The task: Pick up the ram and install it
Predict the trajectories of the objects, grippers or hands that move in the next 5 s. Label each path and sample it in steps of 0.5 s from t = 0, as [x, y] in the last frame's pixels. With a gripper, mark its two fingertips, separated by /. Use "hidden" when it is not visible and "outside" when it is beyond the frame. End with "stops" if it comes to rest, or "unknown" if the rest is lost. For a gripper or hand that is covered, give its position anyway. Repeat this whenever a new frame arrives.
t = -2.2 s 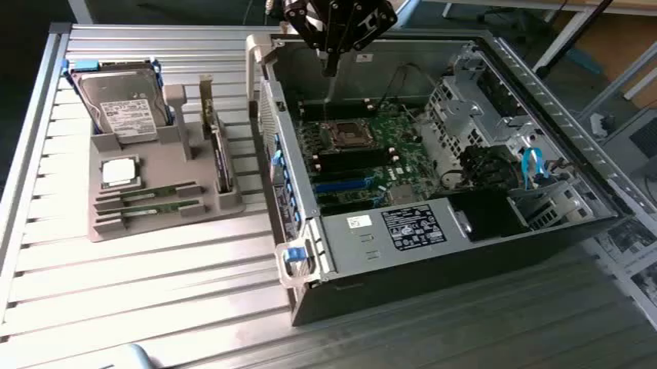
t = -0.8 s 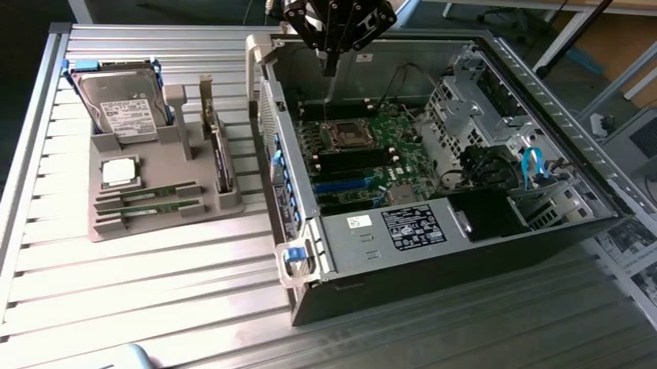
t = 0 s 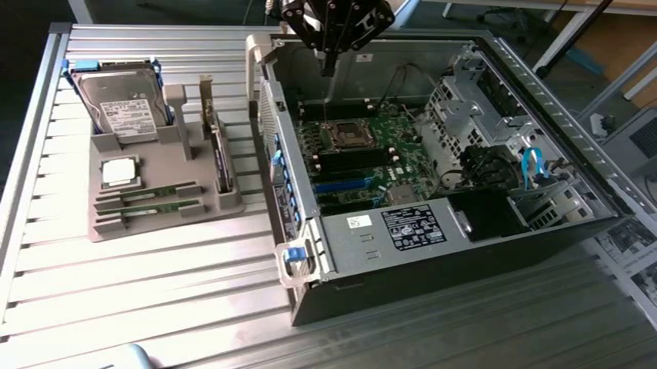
gripper: [326, 73]/[326, 73] [323, 73]/[323, 73] [319, 73]/[319, 73] [315, 73]/[315, 73] [313, 73]/[312, 73] [308, 73]/[307, 73] [302, 73]/[302, 73] [298, 73]/[297, 73] [294, 74]/[293, 74] [289, 74]/[288, 74] [282, 74]/[282, 74]

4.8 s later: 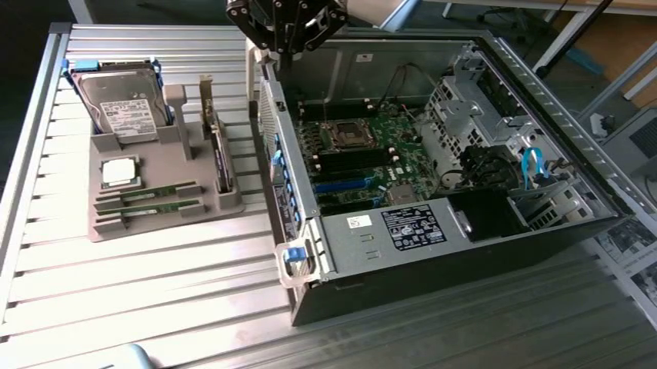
gripper: [285, 74]/[284, 74] [277, 74]/[277, 74] [272, 74]/[271, 74] [267, 75]/[267, 75] [262, 75]/[261, 75] [257, 75]/[256, 75] [252, 75]/[252, 75] [247, 75]/[247, 75] [243, 75]/[243, 75] [238, 76]/[237, 76] [231, 76]/[230, 76]

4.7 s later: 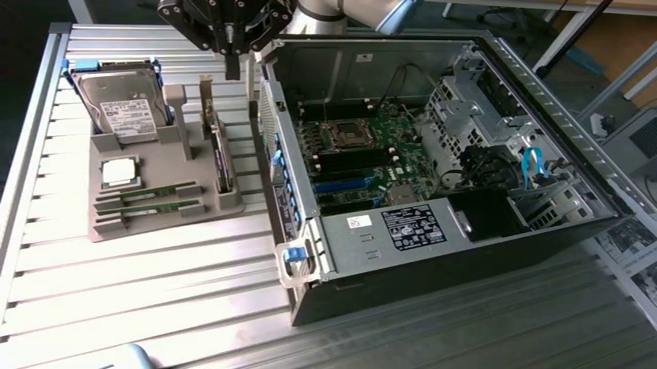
gripper: [235, 76]/[234, 76] [228, 76]/[228, 76] [222, 76]/[221, 76] [216, 77]/[215, 77] [210, 77]/[209, 77] [203, 77]/[202, 77] [196, 77]/[195, 77] [192, 78]/[192, 78] [191, 80]/[191, 80] [191, 83]/[191, 83] [191, 86]/[191, 86]

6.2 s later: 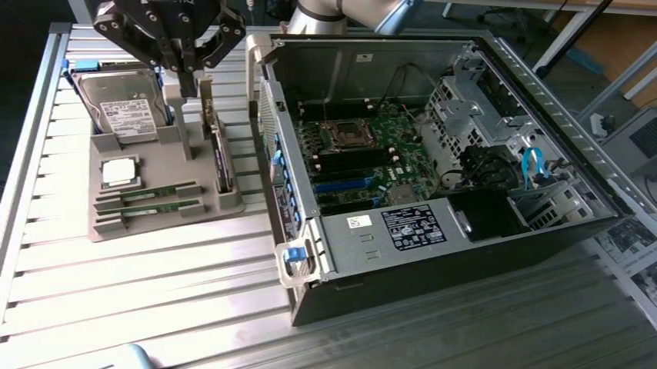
gripper: [191, 92]/[190, 92] [190, 95]/[190, 95] [189, 100]/[189, 100] [188, 104]/[187, 104] [186, 109]/[186, 109] [185, 113]/[185, 113] [184, 117]/[184, 117] [184, 121]/[183, 121] [183, 125]/[182, 125] [182, 129]/[182, 129] [182, 133]/[181, 133]

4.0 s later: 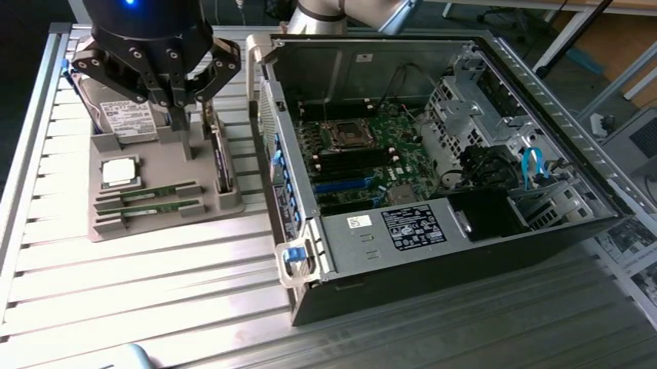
gripper: [183, 125]/[182, 125] [182, 129]/[182, 129] [182, 133]/[181, 133] stops

